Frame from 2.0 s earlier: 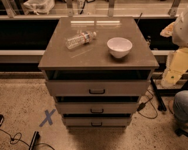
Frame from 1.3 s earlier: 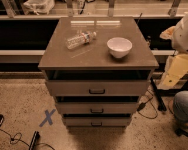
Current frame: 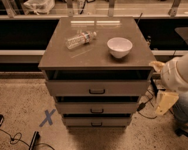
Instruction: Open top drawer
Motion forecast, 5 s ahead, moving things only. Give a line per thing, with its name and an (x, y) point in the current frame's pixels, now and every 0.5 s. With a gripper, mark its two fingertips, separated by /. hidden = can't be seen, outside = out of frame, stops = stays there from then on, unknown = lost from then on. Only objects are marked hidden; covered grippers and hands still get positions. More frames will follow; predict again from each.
robot gripper with yellow fingers: (149, 64)/(157, 114) (146, 72)/(150, 121) (144, 73)/(146, 121) (139, 76)/(141, 122) (131, 79)/(133, 122) (124, 82)/(125, 122) (121, 82)/(123, 120) (123, 79)/(125, 115) (125, 75)/(128, 110) (124, 74)/(127, 105) (122, 78)/(125, 100)

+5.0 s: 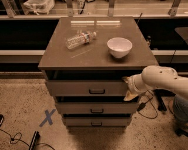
grey top drawer with black handle: (98, 84) (98, 85) (98, 86) (98, 87) (98, 87) (98, 87) (98, 87) (98, 87) (98, 87) (98, 87) (98, 88)
robot gripper with yellow fingers: (122, 78)/(125, 100) (123, 79)/(127, 104) (123, 82)/(128, 109) (121, 85)/(128, 114) (121, 88)/(128, 117) (122, 80)/(131, 118) (121, 74)/(131, 113) (121, 74)/(129, 110) (120, 79)/(127, 109) (120, 84)/(124, 106) (120, 86)/(124, 106)

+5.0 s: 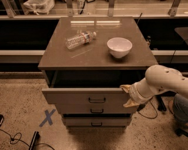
grey top drawer with black handle: (98, 88) (98, 92) (98, 97) (98, 97) (98, 97) (98, 97) (98, 97) (98, 97) (98, 99) (98, 100) (98, 100)
robot gripper with yellow fingers: (120, 86)/(124, 106) (121, 93)/(126, 111) (123, 101)/(129, 116) (121, 96)/(132, 119) (119, 91)/(135, 122) (118, 90)/(137, 126) (118, 98)/(136, 130) (119, 105)/(134, 131) (120, 108)/(132, 132) (119, 110)/(131, 131) (119, 110)/(130, 130)

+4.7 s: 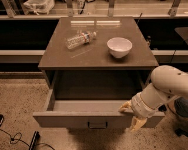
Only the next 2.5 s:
robot gripper with yellow fingers: (119, 111)/(130, 131) (119, 109)/(130, 130) (119, 107)/(131, 129) (119, 103)/(131, 127) (118, 91)/(135, 124) (122, 84)/(139, 126)

